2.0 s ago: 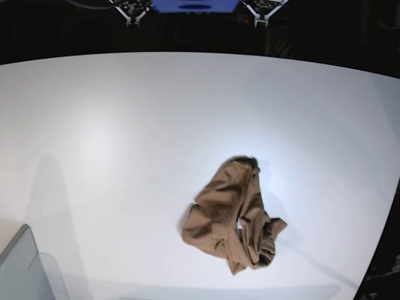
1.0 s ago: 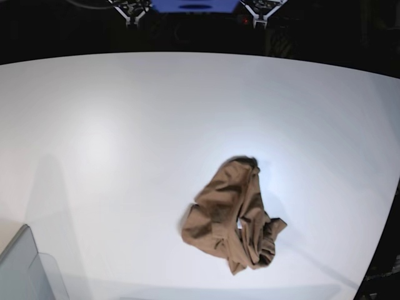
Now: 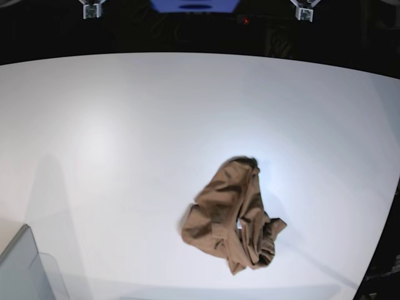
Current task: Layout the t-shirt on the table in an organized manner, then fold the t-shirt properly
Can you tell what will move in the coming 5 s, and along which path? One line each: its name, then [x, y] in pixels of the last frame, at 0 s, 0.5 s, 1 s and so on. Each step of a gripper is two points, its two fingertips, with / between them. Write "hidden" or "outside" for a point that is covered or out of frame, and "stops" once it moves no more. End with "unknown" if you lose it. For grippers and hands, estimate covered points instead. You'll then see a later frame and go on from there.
brown t-shirt: [233, 219] [233, 219] [233, 219] [233, 219] [233, 219] [233, 219] [232, 219] [230, 217] [219, 204] [204, 182] [202, 176]
robot's left gripper: [289, 7]/[289, 7] [320, 47]/[320, 47] [342, 66]/[321, 68] [325, 160]/[297, 164] [298, 186]/[272, 188] [263, 171]/[236, 169] [262, 170]/[237, 170] [231, 175]/[229, 175] [172, 154]/[170, 153] [166, 130]/[146, 115] [246, 222]/[223, 220]
robot's right gripper: [104, 10]/[103, 10] [89, 56]/[88, 56] [117, 88]/[105, 89] [156, 91]/[131, 94] [162, 97]/[137, 98] [163, 94]/[138, 96] [162, 94]/[137, 96] [156, 94]/[131, 96] [113, 95]/[90, 94] [95, 99]/[72, 96] [100, 96]/[78, 94]

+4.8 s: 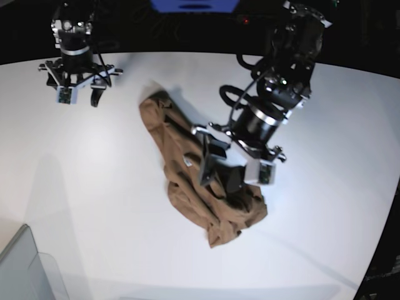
brown t-shirt: [201, 176] [202, 174] [203, 173] [204, 171] [203, 171] [209, 177] [256, 176] [273, 170] [276, 167] stops
robot's left gripper: [221, 182]/[197, 175] [261, 218]/[242, 220] [285, 210]/[269, 217] [264, 205]/[247, 211] [254, 208]/[254, 208] [274, 248]/[273, 248] [358, 229]/[358, 230] [368, 144]/[368, 144] [369, 130]/[369, 130] [359, 120]/[358, 121] [358, 115]/[357, 116]
robot's right gripper: [96, 102]/[73, 99] [103, 98]/[81, 96] [103, 99]/[81, 97] [105, 94]/[83, 92] [105, 94]/[83, 91] [104, 97]/[83, 94] [104, 102]/[82, 99] [111, 110]/[88, 108] [191, 121]/[167, 127] [268, 136]/[247, 151] [275, 149]/[256, 163]

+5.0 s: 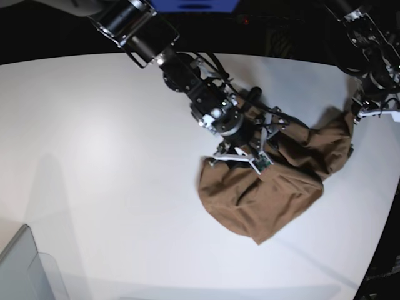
brown t-shirt: [275, 166] [275, 166] [274, 165] [275, 163] [275, 163] [275, 163] [269, 162] [240, 158] [221, 152] [215, 145] [213, 142]
robot's left gripper: [358, 115]/[357, 116] [355, 110]/[355, 110] [355, 110]/[354, 110] [350, 107]/[350, 107] [350, 102]/[350, 103] [350, 99]/[350, 99] [353, 100]/[353, 101] [363, 125]/[363, 126] [361, 129]/[359, 131] [323, 190]/[314, 197] [266, 184]/[256, 190]
robot's right gripper: [275, 149]/[256, 163] [268, 162]/[263, 166] [247, 174]/[246, 175] [189, 181]/[188, 181] [271, 154]/[253, 165] [265, 152]/[246, 162] [242, 177]/[241, 177] [177, 171]/[175, 171] [150, 164]/[148, 164] [148, 146]/[146, 146] [147, 142]/[146, 142]

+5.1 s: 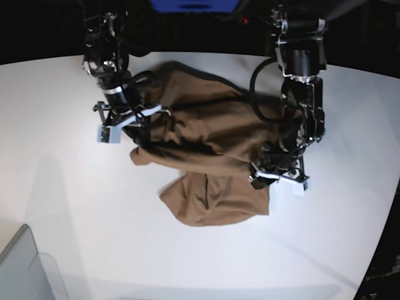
brown t-shirt: [213, 142] [211, 146] [197, 175] [187, 225] [187, 212] [208, 207] [230, 202] [252, 198] [255, 197] [255, 197] [252, 192]
robot's left gripper: [265, 182]/[255, 188] [259, 208]/[258, 208] [293, 276]/[291, 276] outside [344, 271]/[343, 271] [360, 271]/[359, 271] [324, 263]/[320, 266] [329, 245]/[313, 258] [337, 171]/[323, 183] [335, 156]/[323, 171] [307, 165]/[307, 165]
robot's right gripper: [147, 142]/[145, 142] [144, 142]/[142, 142] [108, 178]/[106, 178] [63, 247]/[61, 247] [58, 218]/[56, 218] [60, 258]/[59, 258] [78, 250]/[77, 249] [98, 233]/[79, 224] [168, 190]/[149, 187] [166, 184]/[163, 184] [161, 172]/[160, 172]

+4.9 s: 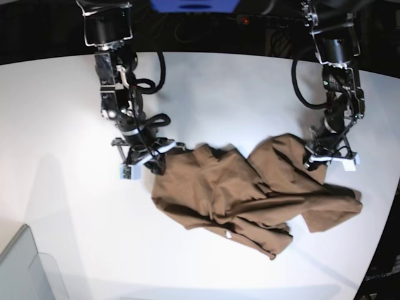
brown t-shirt: [252, 193] [246, 187] [239, 194] [224, 252] [190, 276] [203, 210] [209, 175] [209, 167] [209, 166] [209, 166] [219, 155]
robot's left gripper: [309, 164]/[307, 167] [354, 172]/[354, 172] [368, 230]/[368, 231] outside outside [320, 187]/[319, 188] [336, 145]/[336, 145] [354, 118]/[351, 126] [380, 149]/[379, 157] [295, 132]/[289, 139] [317, 117]/[310, 123]
robot's right gripper: [162, 170]/[161, 170] [109, 185]/[108, 185] [95, 213]/[94, 212] outside [47, 285]/[46, 284] [92, 168]/[91, 167] [106, 116]/[105, 115] [120, 99]/[114, 93] [70, 123]/[60, 112] [109, 147]/[98, 138] [128, 112]/[115, 106]

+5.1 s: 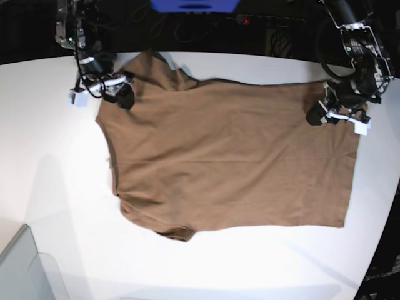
brown t-shirt: [222, 152] [221, 147] [221, 143] [227, 140] [234, 137] [241, 134] stops
robot's left gripper: [317, 114]/[310, 120] [338, 126]/[334, 133] [332, 124]/[326, 131] [334, 119]/[327, 126] [333, 119]/[327, 126] [333, 119]/[326, 126] [333, 119]/[326, 126] [329, 119]/[323, 126] stops
robot's right gripper: [129, 103]/[116, 97] [127, 137]/[112, 134] [117, 213]/[102, 208] [146, 212]/[130, 211] [149, 202]/[147, 202] [189, 144]/[188, 145] [208, 135]/[189, 148] [203, 122]/[185, 134] [213, 106]/[196, 122] [210, 127]/[193, 140] [208, 130]/[200, 137]

